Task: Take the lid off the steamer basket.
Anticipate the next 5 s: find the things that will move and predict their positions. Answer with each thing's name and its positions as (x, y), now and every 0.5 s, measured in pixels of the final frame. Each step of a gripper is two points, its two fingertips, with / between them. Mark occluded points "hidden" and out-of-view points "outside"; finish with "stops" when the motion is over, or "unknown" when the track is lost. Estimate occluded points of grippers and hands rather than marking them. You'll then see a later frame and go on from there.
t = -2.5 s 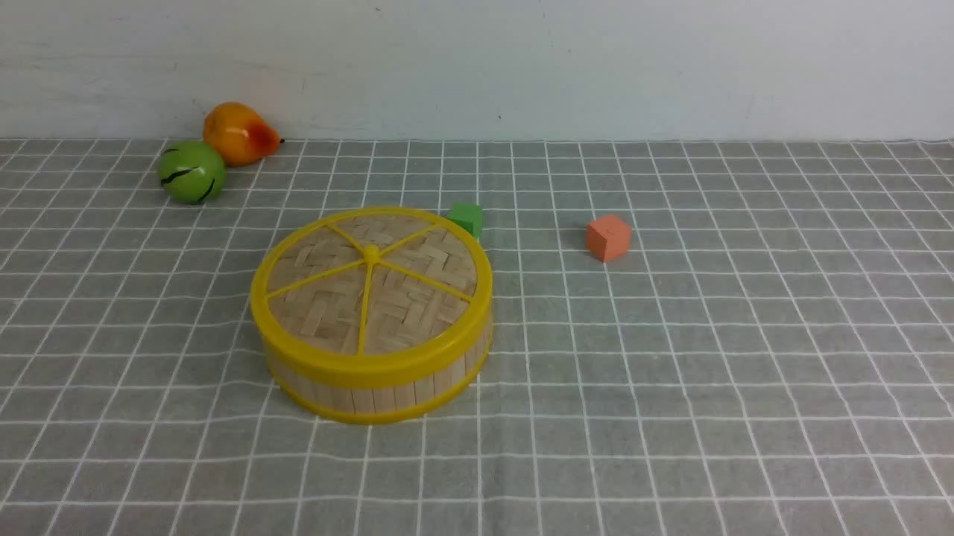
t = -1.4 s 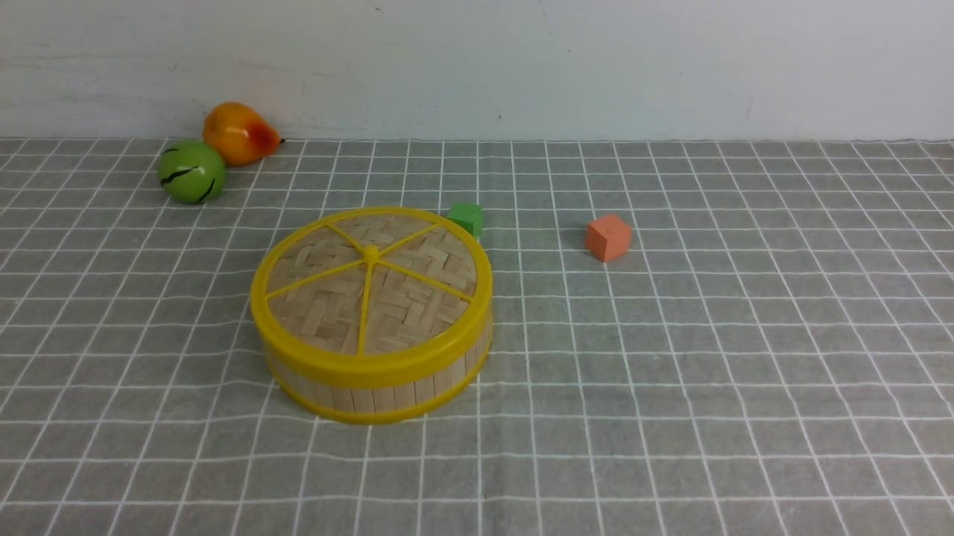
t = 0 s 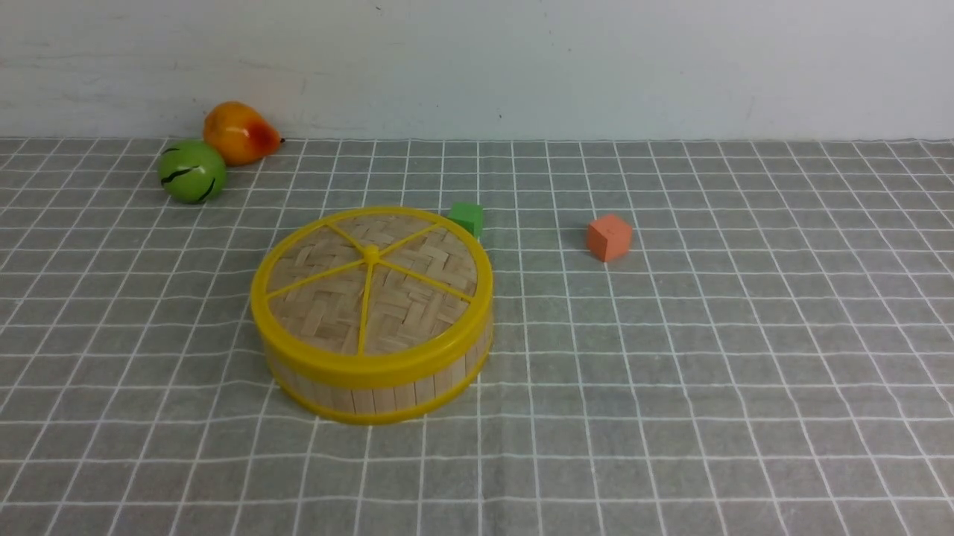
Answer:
robot's left gripper: outside outside (214, 191)/(221, 191) (328, 225)/(329, 225) (355, 151)/(355, 151) (358, 231)/(405, 244) (360, 249)/(390, 256) (366, 250)/(391, 254) (356, 241)/(391, 245) (352, 255)/(380, 256) (362, 255)/(376, 255)

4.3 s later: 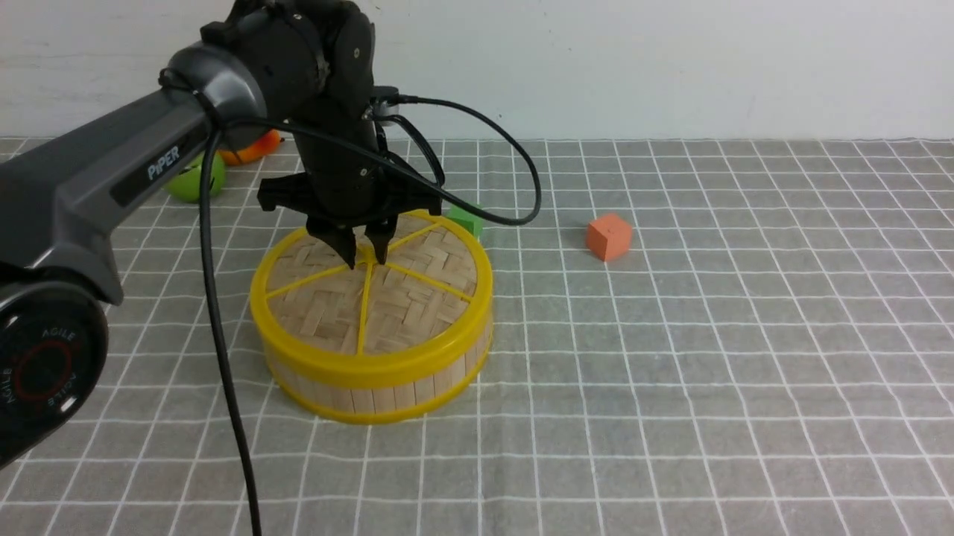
yellow-rimmed woven bamboo lid: (373, 290) (373, 290) (433, 247) (582, 303) (651, 358) (645, 357) (641, 356) (634, 358) (627, 361) stops
robot's left gripper: (352, 257)/(380, 258) (362, 255)/(375, 255) (363, 199)/(377, 199) (603, 269)/(618, 271) (632, 331)/(645, 335) (633, 320)/(646, 324) (631, 320)/(644, 324) (626, 318)/(639, 322) (617, 313)/(651, 323) outside outside

